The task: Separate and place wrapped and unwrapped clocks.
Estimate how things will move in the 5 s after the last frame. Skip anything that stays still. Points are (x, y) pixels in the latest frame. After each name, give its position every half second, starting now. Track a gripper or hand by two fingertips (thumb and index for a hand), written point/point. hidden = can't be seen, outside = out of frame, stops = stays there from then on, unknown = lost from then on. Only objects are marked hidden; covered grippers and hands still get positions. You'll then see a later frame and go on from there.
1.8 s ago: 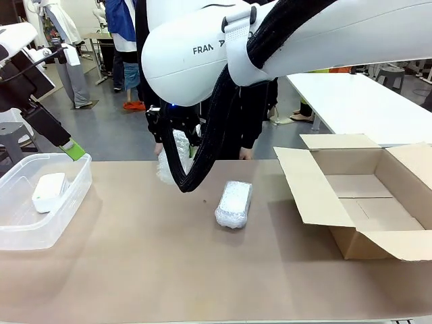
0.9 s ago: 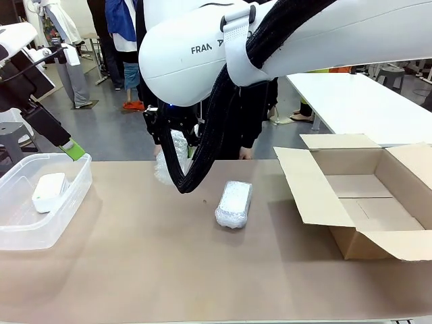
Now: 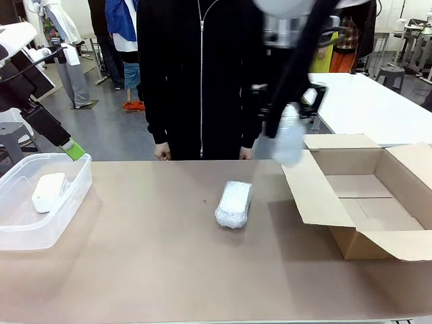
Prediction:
slim bubble-wrapped clock: (289, 136) (312, 153) (336, 171) (346, 183) (347, 193) (348, 203) (349, 207) stops
robot's right gripper: (306, 134)/(282, 134) (372, 154)/(351, 155) (362, 176)/(343, 171) (356, 176)/(338, 172) (372, 177)/(342, 171) (374, 179)/(339, 172) (377, 169)/(340, 163) (407, 141)/(360, 135) (411, 137)/(363, 132) stops

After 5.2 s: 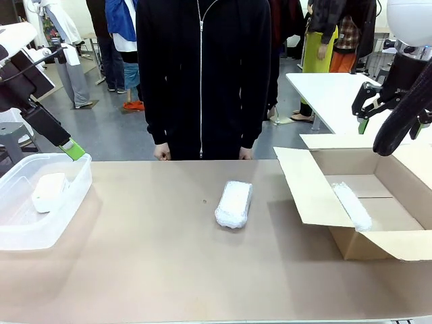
hand on the left: (169, 159)/(165, 161) (169, 159)/(165, 161) (169, 159)/(165, 161) (169, 159)/(165, 161) (169, 159)/(165, 161) (169, 159)/(164, 161) (167, 159)/(162, 161) (159, 159)/(155, 161) (154, 159)/(149, 161) (161, 159)/(156, 161) (166, 159)/(161, 161)
hand on the right: (240, 159)/(244, 161) (240, 159)/(244, 161) (240, 159)/(244, 161) (240, 159)/(244, 161) (241, 155)/(246, 157) (241, 140)/(246, 144) (231, 106)/(235, 117) (218, 124)/(236, 139) (216, 125)/(233, 139) (217, 126)/(233, 141) (220, 127)/(235, 143)
robot's right gripper: (412, 137)/(364, 132) (385, 125)/(343, 125) (310, 114)/(287, 129) (301, 137)/(291, 158) (304, 140)/(294, 162) (303, 140)/(293, 161) (303, 140)/(293, 161) (303, 140)/(293, 161) (303, 140)/(293, 161) (303, 140)/(293, 161) (287, 150)/(266, 161)

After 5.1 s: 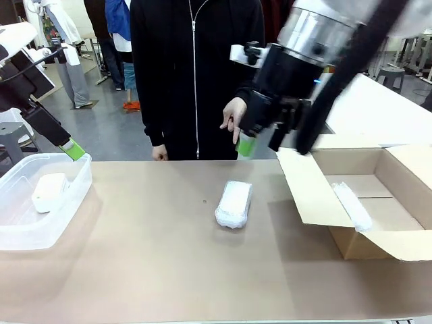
robot's right gripper: (276, 150)/(248, 156) (233, 148)/(192, 135) (249, 166)/(212, 155) (260, 184)/(227, 176) (260, 186)/(227, 179) (258, 189)/(226, 182) (252, 199)/(223, 191) (254, 196)/(226, 187) (252, 194)/(224, 186) (250, 198)/(223, 192) (249, 202)/(227, 198)

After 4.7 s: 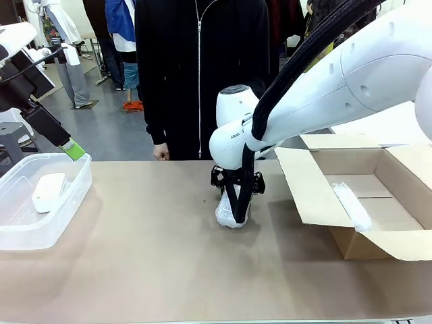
wide bubble-wrapped clock: (234, 205) (234, 205) (232, 204) (232, 190) (232, 180) (232, 179) (244, 172) (266, 159) (287, 146) (378, 130) (403, 154)
robot's right gripper: (251, 201)/(224, 195) (246, 202)/(229, 199) (248, 199)/(225, 195) (249, 183)/(222, 178) (254, 170)/(223, 162) (253, 172)/(223, 164) (254, 172)/(223, 164) (253, 172)/(223, 164) (285, 147)/(252, 140) (393, 117)/(355, 120) (412, 137)/(380, 140)

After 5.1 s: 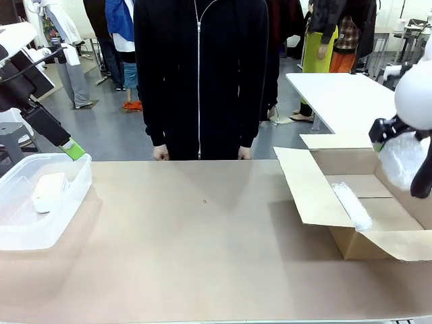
wide bubble-wrapped clock: (404, 161) (391, 181) (382, 188) (373, 199) stops
robot's right gripper: (412, 146)/(380, 149) (399, 170)/(368, 170) (399, 171)/(366, 173) (402, 167)/(366, 169) (404, 147)/(365, 147) (428, 131)/(383, 129) (430, 125)/(384, 123) (431, 125)/(385, 123) (431, 125)/(385, 123) (431, 125)/(385, 123) (420, 115)/(375, 114)

